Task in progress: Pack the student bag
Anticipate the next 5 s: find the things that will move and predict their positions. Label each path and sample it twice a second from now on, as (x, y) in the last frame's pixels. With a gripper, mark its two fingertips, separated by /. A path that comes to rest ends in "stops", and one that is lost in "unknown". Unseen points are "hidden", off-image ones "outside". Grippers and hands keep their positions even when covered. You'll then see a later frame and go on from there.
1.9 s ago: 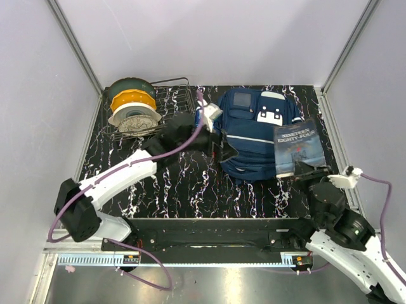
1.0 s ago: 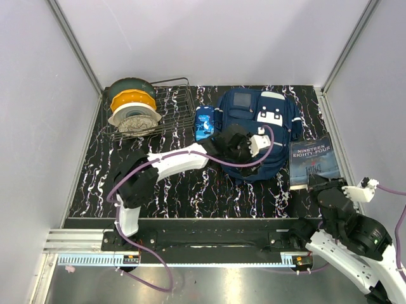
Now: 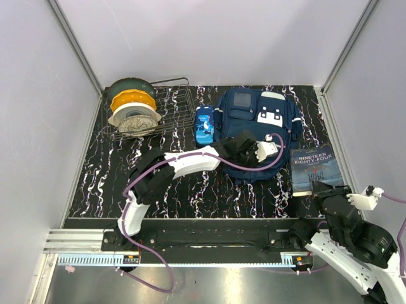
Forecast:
navy blue backpack: (258, 134) (258, 135) (259, 142) (262, 156) (263, 158) (261, 159) stops
Nineteen Eighty-Four book: (316, 170) (304, 175) (283, 173) (271, 164) (265, 149) (264, 146) (264, 145) (265, 146) hidden hidden hidden
robot's left gripper: (255, 167)/(255, 167) (258, 149)/(258, 149) (265, 138)/(265, 138) (277, 146)/(277, 146) (277, 147)/(277, 147) (274, 147)/(274, 147) (267, 141)/(267, 141) (266, 139)/(266, 139) (243, 132)/(259, 146) (201, 145)/(218, 150) (209, 156)/(223, 160)
robot's right gripper: (313, 180)/(314, 183) (313, 184)/(314, 187) (284, 184)/(285, 186) (271, 174)/(271, 176) (266, 165)/(266, 168) (263, 152)/(263, 155) (254, 153)/(258, 167) (258, 168)/(263, 181) (291, 179)/(295, 196) (283, 173)/(296, 193) (274, 178)/(286, 197)

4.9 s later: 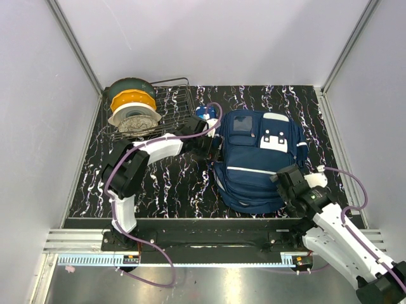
navy blue backpack: (258, 161) (256, 156) (254, 151) stops
robot's left gripper: (209, 156)/(223, 160) (222, 155)/(222, 155) (228, 157)/(230, 158) (227, 167)/(236, 169) (226, 168)/(239, 170) (211, 164)/(226, 168) (209, 158)/(225, 162) (212, 157)/(222, 158) (216, 157)/(218, 158) stops
robot's right gripper: (274, 178)/(286, 197) (279, 179)/(283, 186) (285, 161)/(290, 167) (283, 136)/(297, 150) (289, 144)/(305, 159) (271, 162)/(280, 172) (254, 172)/(263, 181) (227, 183)/(241, 189) (212, 183)/(224, 188) (217, 174)/(225, 178) (222, 171)/(230, 175)

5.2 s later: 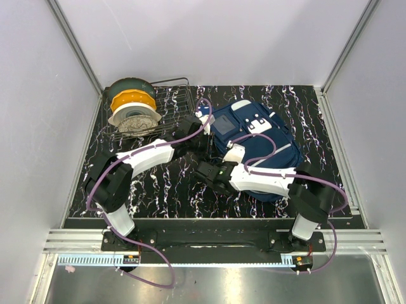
navy blue backpack: (254, 149) (254, 149) (255, 148) (257, 147) (262, 144) (259, 144) (259, 144) (259, 144) (260, 144) (254, 141) (252, 141)
robot's left gripper: (216, 155)/(219, 156) (216, 156)/(219, 156) (218, 155)/(218, 155) (217, 154)/(217, 154) (223, 143)/(225, 143) (204, 145)/(219, 149) (200, 162)/(217, 163) (222, 166)/(237, 165) (234, 164)/(234, 164) (221, 149)/(221, 149) (212, 135)/(224, 134)
robot's right gripper: (223, 171)/(231, 174) (229, 173)/(231, 173) (232, 176)/(232, 176) (244, 190)/(245, 190) (246, 190)/(246, 190) (238, 187)/(238, 187) (239, 186)/(239, 186) (239, 185)/(239, 185) (240, 184)/(240, 184) (243, 181)/(243, 181) (244, 184)/(244, 184)

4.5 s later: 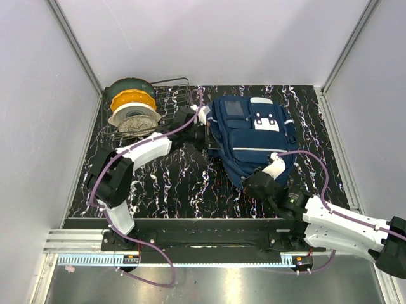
robot's left gripper: (220, 147)/(220, 147) (211, 134)/(224, 133) (199, 150)/(213, 150) (213, 160)/(229, 159) (216, 172)/(232, 170) (225, 165)/(225, 165) (208, 152)/(210, 152) (199, 153)/(214, 151) (218, 175)/(232, 173) (226, 173)/(226, 173) (215, 169)/(229, 167)
robot's right gripper: (243, 182)/(243, 182) (244, 184)/(244, 184) (239, 183)/(239, 183) (240, 182)/(240, 182) (241, 182)/(241, 182) (250, 177)/(250, 177) (255, 179)/(255, 179) (256, 183)/(256, 183) (251, 181)/(251, 181) stops

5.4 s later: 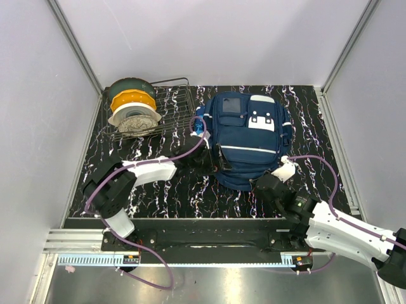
navy blue backpack: (247, 140) (246, 139) (241, 136) (237, 134) (238, 135) (238, 135) (239, 136) (239, 136) (239, 138) stops
robot's left gripper: (216, 173)/(231, 168) (221, 172)/(221, 172) (198, 143)/(198, 143) (194, 144)/(194, 144) (195, 146)/(195, 146) (195, 146)/(195, 146) (195, 146)/(195, 146) (195, 145)/(195, 145) (195, 147)/(195, 147) (192, 150)/(192, 150) (189, 150)/(189, 150)
robot's right gripper: (252, 182)/(252, 182) (255, 182)/(255, 182) (264, 183)/(264, 183) (242, 181)/(251, 184) (214, 178)/(224, 179) (220, 175)/(230, 176) (221, 175)/(228, 176) (224, 176)/(224, 176) (227, 177)/(227, 177) (225, 182)/(225, 182) (226, 185)/(226, 185)

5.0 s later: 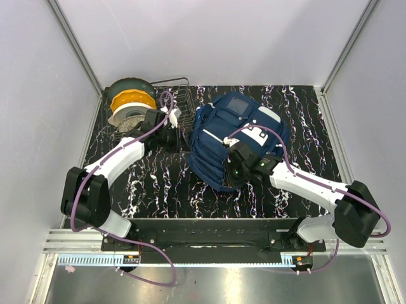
navy blue backpack: (237, 141) (237, 143) (238, 144) (239, 144) (240, 143) (238, 139) (238, 139) (238, 139) (238, 142) (240, 149) (239, 149)
robot's left gripper: (189, 150)/(189, 150) (181, 144)/(187, 143) (186, 160)/(201, 157) (198, 177)/(213, 170) (208, 168)/(208, 168) (200, 151)/(200, 151) (199, 148)/(199, 148) (199, 148)/(199, 148) (201, 154)/(201, 154) (207, 174)/(207, 174) (194, 162)/(194, 162)
robot's right gripper: (226, 185)/(226, 185) (236, 191)/(236, 191) (235, 189)/(235, 189) (231, 188)/(231, 188) (231, 187)/(231, 187) (254, 182)/(254, 182) (266, 176)/(266, 176) (267, 174)/(267, 174) (270, 167)/(278, 176) (274, 157)/(282, 163) (266, 154)/(278, 157)

